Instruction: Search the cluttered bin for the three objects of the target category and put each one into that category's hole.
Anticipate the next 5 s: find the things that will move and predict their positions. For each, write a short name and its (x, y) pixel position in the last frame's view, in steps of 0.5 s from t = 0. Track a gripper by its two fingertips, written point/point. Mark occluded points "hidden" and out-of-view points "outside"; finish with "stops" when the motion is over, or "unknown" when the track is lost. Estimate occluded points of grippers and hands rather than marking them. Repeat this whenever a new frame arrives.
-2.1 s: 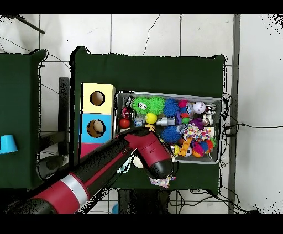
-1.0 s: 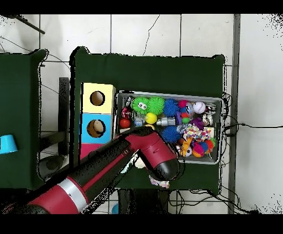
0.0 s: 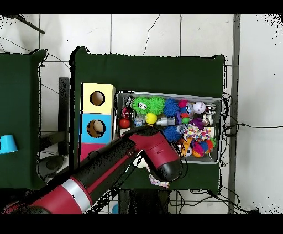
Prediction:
gripper: (166, 141)/(174, 140) (164, 140)/(173, 140) (163, 140)/(172, 139) (163, 139)/(172, 139) (162, 139)/(170, 139) (162, 141)/(170, 141) (160, 141)/(168, 142) (159, 141)/(166, 142) (159, 141)/(167, 141) (163, 140)/(163, 140) (162, 141)/(162, 141)

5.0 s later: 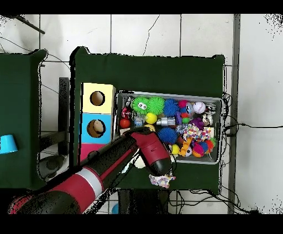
gripper: (162, 141)/(162, 141) (160, 141)/(160, 141) (160, 141)/(161, 141) (161, 140)/(161, 140) (161, 142)/(161, 142) (166, 152)/(166, 152) (167, 159)/(167, 159) (172, 152)/(172, 152) (172, 148)/(172, 148) (168, 146)/(168, 146) (164, 146)/(164, 146)

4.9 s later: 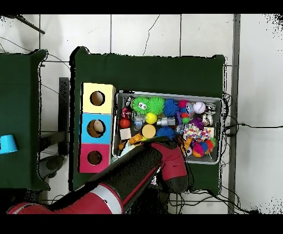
gripper: (165, 146)/(165, 146) (163, 146)/(163, 146) (158, 145)/(167, 147) (158, 145)/(166, 147) (155, 143)/(163, 145) (157, 142)/(165, 144) (159, 143)/(167, 145) (160, 142)/(167, 145) (159, 142)/(167, 145) (158, 142)/(165, 144) (155, 141)/(163, 143)

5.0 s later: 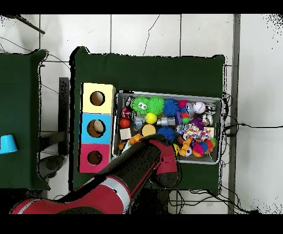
blue spiky ball with eyes: (166, 135) (166, 135) (166, 135) (167, 135) (167, 136) (167, 136) (167, 135) (165, 135) (161, 136) (161, 137) (155, 141)
gripper: (155, 141)/(163, 143) (153, 140)/(161, 142) (154, 141)/(162, 142) (157, 140)/(165, 142) (157, 140)/(165, 141) (161, 140)/(164, 141) (160, 141)/(162, 141) (158, 142)/(159, 141) (159, 144)/(161, 144) (159, 146)/(161, 145) (155, 147)/(157, 147)

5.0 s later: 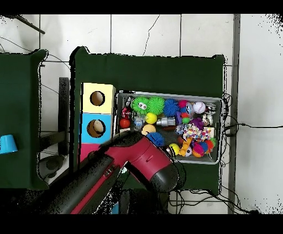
blue spiky ball with eyes: (155, 141) (149, 146) (145, 147) (149, 144) (160, 131) (160, 129) (157, 128) (153, 128) (152, 128) (147, 130) (138, 130)
small yellow keychain toy: hidden hidden hidden (145, 150) (156, 135) (155, 133) (153, 132) (150, 131) (146, 130) (140, 131) (132, 131)
gripper: (155, 147)/(157, 147) (148, 153)/(150, 152) (145, 157)/(147, 157) (148, 153)/(150, 153) (158, 137)/(160, 137) (158, 135)/(160, 135) (156, 134)/(158, 135) (151, 133)/(154, 133) (149, 132)/(151, 132) (142, 132)/(144, 133) (135, 133)/(137, 133)

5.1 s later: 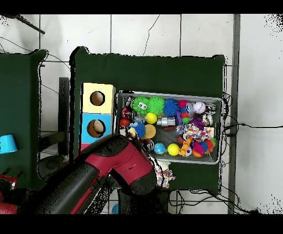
blue spiky ball with eyes: (137, 130) (133, 130) (131, 131) (130, 133) (129, 136) (126, 138) (123, 139) (122, 140) stops
small yellow keychain toy: (131, 131) (123, 132) (117, 133) (116, 138) (115, 145) (113, 148) (107, 149) (103, 150) (102, 153) (101, 156) (100, 158)
light blue plastic cup: (8, 144) (8, 144) (5, 141) (1, 127) (0, 122) (1, 124) (1, 128) (3, 135) (7, 140) (10, 143) (9, 143)
gripper: (133, 133)/(135, 133) (125, 134)/(127, 134) (120, 135)/(122, 135) (119, 140)/(121, 140) (118, 147)/(121, 147) (116, 150)/(118, 150) (109, 151)/(111, 151) (105, 152)/(107, 152) (103, 158)/(105, 158) (103, 158)/(105, 159) (102, 159)/(104, 160)

